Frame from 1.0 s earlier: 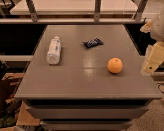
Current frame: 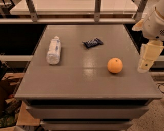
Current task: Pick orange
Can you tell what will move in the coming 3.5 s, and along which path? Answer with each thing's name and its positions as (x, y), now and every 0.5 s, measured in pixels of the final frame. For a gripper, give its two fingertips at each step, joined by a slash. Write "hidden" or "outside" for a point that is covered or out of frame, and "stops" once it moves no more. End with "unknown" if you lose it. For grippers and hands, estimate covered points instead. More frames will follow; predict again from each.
robot gripper: (132, 29)/(142, 71) (123, 34)/(139, 73) (115, 38)/(136, 74) (109, 45)/(132, 77) (106, 52)/(127, 78) (108, 55)/(124, 75) (109, 57)/(122, 73) (110, 59)/(121, 71)

